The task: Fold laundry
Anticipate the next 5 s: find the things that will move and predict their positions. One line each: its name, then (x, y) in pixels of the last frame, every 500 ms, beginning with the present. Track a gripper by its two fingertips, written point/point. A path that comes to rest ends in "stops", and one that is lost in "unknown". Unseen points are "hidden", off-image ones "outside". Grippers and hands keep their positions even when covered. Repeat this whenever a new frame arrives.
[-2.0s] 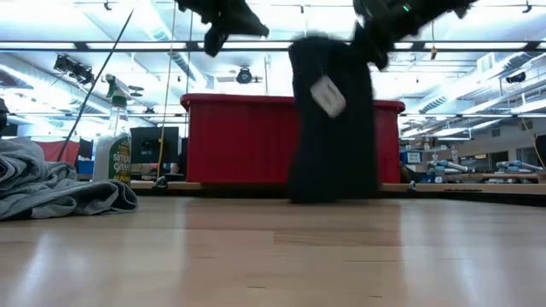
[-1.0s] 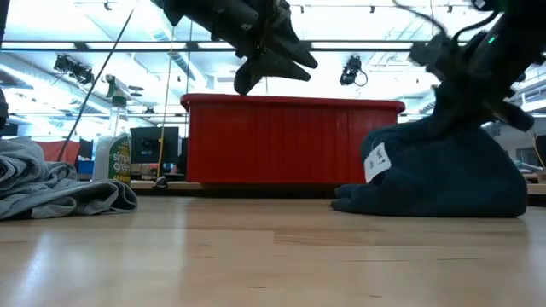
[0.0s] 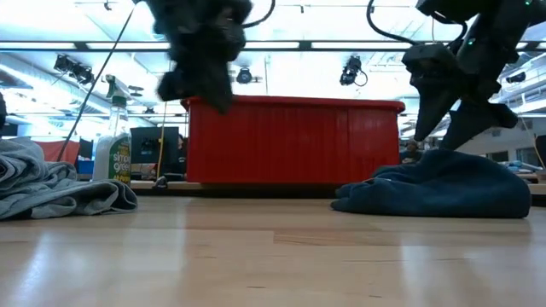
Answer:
dark blue towel: (437, 188) (433, 194) (427, 195) (411, 195) (404, 195) (404, 195) (408, 196) (403, 195) (388, 194) (283, 113) (166, 68)
gray towel: (51, 182) (51, 182) (51, 182) (55, 191) stops
robot's left gripper: (224, 111)/(231, 103) (122, 147)/(130, 140) (65, 191)/(66, 192) (80, 204)/(74, 199) (81, 162)/(72, 151) (230, 161)/(239, 132) (291, 201)/(307, 175) (320, 213)/(330, 205) (331, 198)/(332, 197) (274, 104)/(274, 103) (137, 70)/(137, 69)
robot's right gripper: (419, 143)/(442, 157) (419, 189)/(433, 193) (421, 206)/(432, 216) (381, 164)/(397, 181) (378, 139)/(397, 157) (421, 156)/(450, 176) (412, 161)/(455, 185) (391, 211)/(426, 229) (391, 214)/(395, 217) (303, 128)/(306, 134) (216, 78)/(219, 84)

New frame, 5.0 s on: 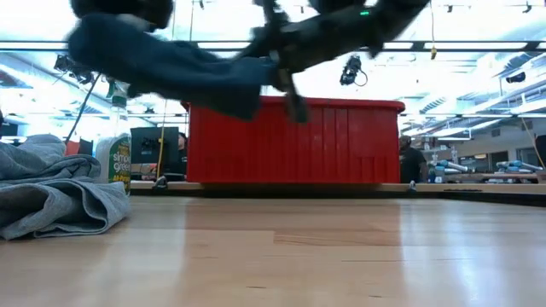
dark blue towel: (166, 68) (72, 109) (51, 143) (51, 142) (46, 148) (39, 154) stops
gray towel: (53, 189) (53, 196) (53, 203) (53, 203) (49, 204) (43, 206) stops
robot's left gripper: (137, 70)/(137, 69) outside outside (27, 40)/(13, 1) (19, 145)/(16, 134) (30, 120)/(35, 102) (154, 79)/(169, 64) (229, 82)/(240, 68) (247, 78)/(252, 66) (269, 89)/(273, 79) (273, 132)/(279, 125)
robot's right gripper: (216, 78)/(219, 84) (89, 97)/(93, 105) (72, 128)/(95, 158) (48, 80)/(86, 140) (66, 99)/(108, 164) (150, 76)/(181, 121) (210, 18)/(220, 49) (251, 65)/(260, 79) (268, 79)/(277, 87) (300, 94)/(308, 98) (334, 116)/(343, 119)

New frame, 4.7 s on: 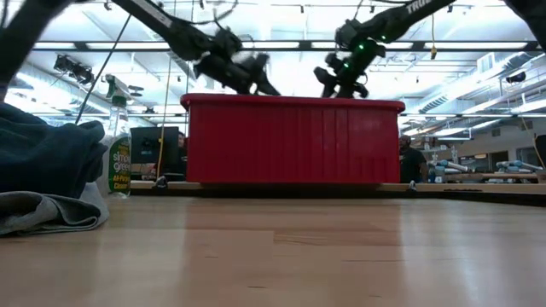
red plastic bin: (293, 140) (293, 145) (293, 151) (299, 150) (301, 150) (301, 147) (301, 145) (301, 148) stops
turquoise towel: hidden hidden hidden hidden hidden hidden hidden (317, 104) (325, 47) (388, 43) (424, 168)
robot's left gripper: (276, 104)/(281, 95) (262, 140)/(268, 132) (252, 146)/(258, 140) (260, 136)/(267, 133) (252, 154)/(259, 151) (251, 154)/(259, 151) (252, 146)/(260, 142) (254, 103)/(260, 100) (255, 55)/(259, 51) (265, 3)/outside (246, 33)/(255, 16)
robot's right gripper: (317, 103)/(326, 106) (334, 124)/(343, 126) (336, 147)/(345, 150) (348, 177)/(357, 180) (338, 161)/(345, 157) (340, 177)/(345, 172) (337, 161)/(338, 161) (319, 78)/(319, 78) (316, 5)/(316, 5) outside (400, 141)/(403, 150)

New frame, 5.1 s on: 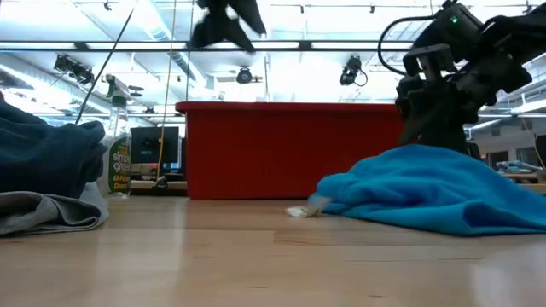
turquoise towel: (431, 193) (418, 203) (418, 203) (398, 189) (366, 149) (356, 125) (358, 118) (360, 111) (351, 106) (343, 101) (334, 96)
robot's left gripper: (252, 51)/(262, 34) (285, 132)/(297, 116) (277, 144)/(289, 129) (267, 150)/(278, 135) (274, 127)/(284, 112) (317, 77)/(327, 48) (322, 55)/(322, 53) (312, 57)/(319, 29) (307, 68)/(321, 30) (313, 60)/(326, 26) (320, 24)/(321, 22)
robot's right gripper: (399, 145)/(406, 158) (374, 130)/(383, 145) (355, 175)/(362, 189) (357, 191)/(357, 193) (338, 67)/(338, 68) (339, 47)/(339, 47) (338, 46)/(338, 47) (343, 39)/(343, 39) (344, 32)/(344, 33) (340, 20)/(340, 21) (341, 25)/(341, 26)

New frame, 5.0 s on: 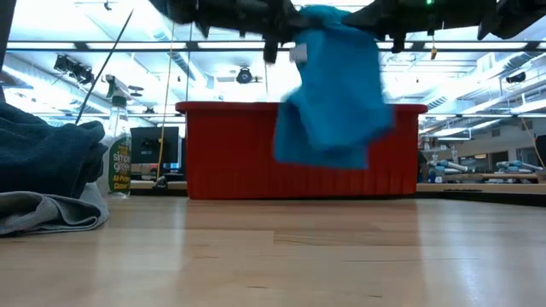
turquoise towel: (334, 96) (311, 116) (325, 146) (308, 147) (295, 143) (297, 149) (321, 172) (346, 196) (361, 211) (366, 208) (373, 168)
robot's left gripper: (320, 24)/(321, 22) (319, 64)/(319, 60) (322, 91)/(322, 87) (304, 111)/(300, 108) (298, 116)/(295, 113) (308, 66)/(306, 57) (283, 110)/(269, 83) (289, 111)/(269, 84) (286, 136)/(230, 139) (312, 192)/(256, 222) (312, 145)/(309, 143)
robot's right gripper: (341, 25)/(341, 26) (362, 90)/(363, 101) (383, 129)/(388, 150) (383, 149)/(372, 164) (334, 138)/(334, 139) (319, 71)/(319, 71) (386, 137)/(386, 137) (465, 144)/(430, 161) (496, 162)/(417, 158) (502, 278)/(413, 238) (415, 171)/(411, 173)

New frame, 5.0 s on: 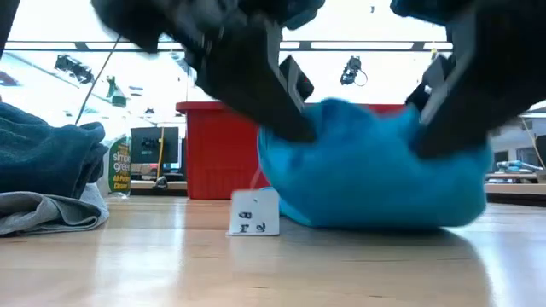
turquoise towel: (373, 168) (345, 153) (326, 165) (329, 171) (333, 178) (307, 184) (305, 186) (308, 185) stops
robot's left gripper: (312, 145)/(309, 143) (320, 99)/(320, 95) (313, 120)/(316, 111) (288, 141)/(293, 135) (290, 187)/(292, 185) (286, 186)/(287, 185) (265, 149)/(266, 146) (295, 171)/(298, 169) (298, 174)/(300, 170) (262, 149)/(267, 140) (253, 195)/(279, 166)
robot's right gripper: (415, 171)/(411, 173) (370, 113)/(371, 115) (350, 146)/(351, 147) (377, 132)/(377, 134) (342, 155)/(342, 156) (314, 161)/(318, 169) (309, 147)/(315, 159) (316, 169)/(323, 176) (342, 192)/(350, 201) (347, 151)/(357, 165) (341, 181)/(369, 211)

